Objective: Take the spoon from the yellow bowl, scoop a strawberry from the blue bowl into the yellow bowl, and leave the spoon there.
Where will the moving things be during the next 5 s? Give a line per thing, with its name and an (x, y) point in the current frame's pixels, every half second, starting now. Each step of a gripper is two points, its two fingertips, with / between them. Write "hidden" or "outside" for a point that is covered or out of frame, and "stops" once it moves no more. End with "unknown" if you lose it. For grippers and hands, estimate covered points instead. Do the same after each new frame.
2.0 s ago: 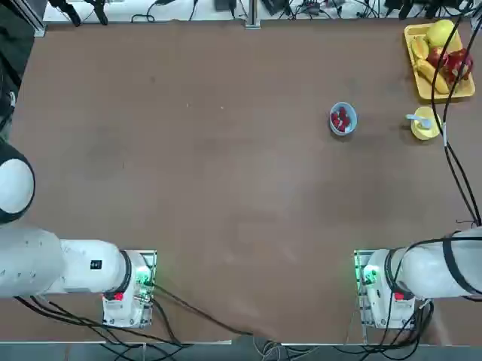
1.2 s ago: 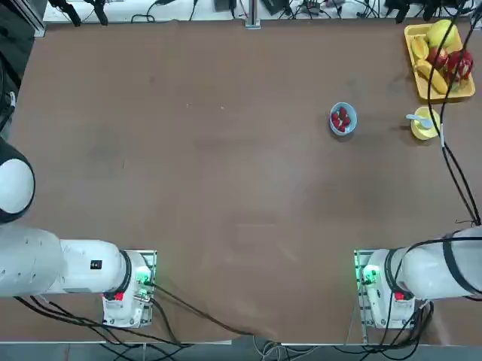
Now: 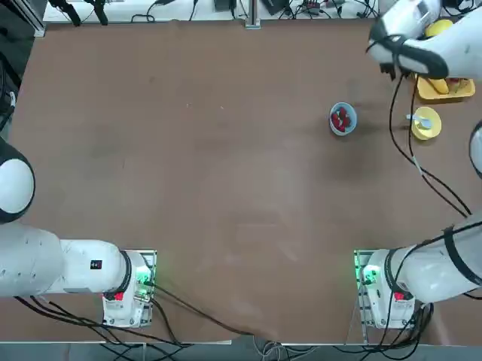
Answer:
right gripper: (393, 80)/(413, 68) (398, 103)/(410, 86) (403, 115)/(410, 96) (406, 123)/(410, 104) (407, 126)/(410, 106) stops

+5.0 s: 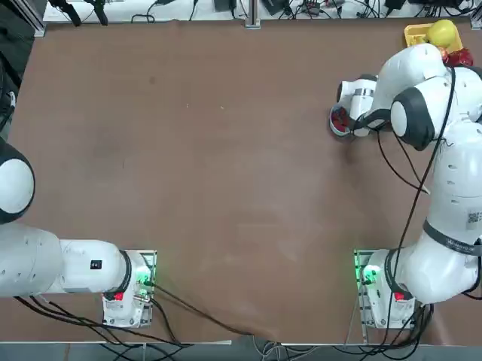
light blue spoon: hidden hidden hidden hidden hidden hidden hidden hidden hidden (384, 81) (363, 85)
right gripper: (408, 124)/(410, 110) (409, 120)/(410, 114) (409, 119)/(410, 115) (409, 119)/(410, 115) (409, 118)/(410, 114) (409, 116)/(409, 112) (407, 112)/(408, 108) (403, 100)/(404, 96) (392, 84)/(394, 81) (377, 71)/(380, 69) (361, 76)/(365, 73)

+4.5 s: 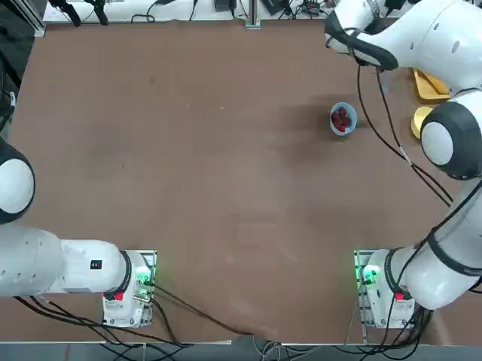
light blue spoon: (384, 81) (363, 85) (343, 89) (342, 96) (339, 105) (338, 109) (338, 110) (338, 111) stops
right gripper: (377, 71)/(380, 69) (361, 76)/(365, 73) (345, 80)/(349, 77) (345, 87)/(350, 85) (343, 97)/(347, 95) (343, 101)/(346, 99) (343, 103)/(346, 100) (343, 104)/(346, 102) (343, 106)/(346, 104) (343, 108)/(346, 106) (340, 110)/(344, 108)

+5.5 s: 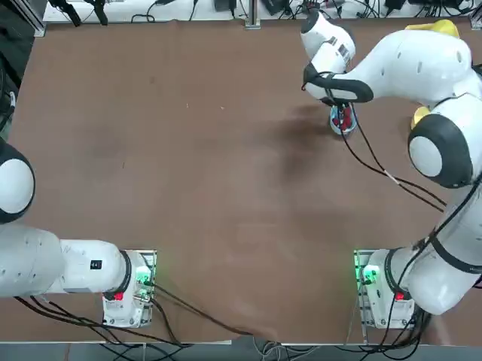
right gripper: (337, 110)/(341, 108) (334, 111)/(337, 109) (331, 113)/(334, 110) (330, 115)/(333, 112) (329, 117)/(331, 114) (328, 118)/(330, 115) (328, 119)/(329, 115) (328, 119)/(328, 115) (328, 117)/(328, 113) (328, 115)/(328, 112) (331, 109)/(332, 105)

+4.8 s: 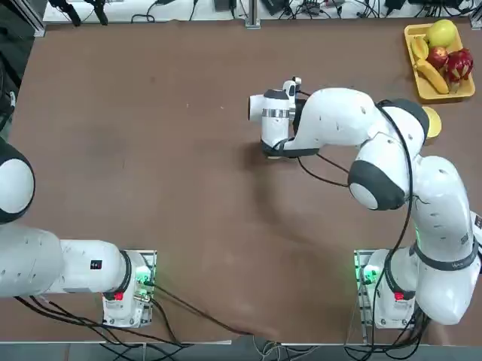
right gripper: (328, 114)/(328, 111) (335, 103)/(336, 100) (343, 92)/(343, 89) (361, 80)/(362, 77) (382, 78)/(384, 74) (397, 87)/(398, 83) (403, 97)/(405, 94) (406, 104)/(409, 101) (407, 109)/(410, 106) (407, 113)/(410, 110) (408, 116)/(410, 112)

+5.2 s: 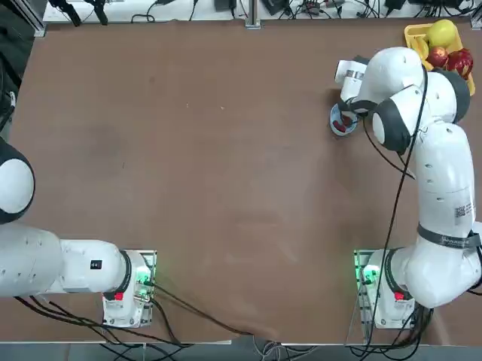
right gripper: (408, 118)/(410, 114) (409, 117)/(411, 113) (410, 116)/(412, 112) (410, 114)/(413, 111) (410, 116)/(412, 112) (409, 120)/(411, 114) (406, 121)/(412, 111) (402, 120)/(410, 105) (397, 99)/(407, 83) (398, 78)/(413, 64) (401, 60)/(421, 47)

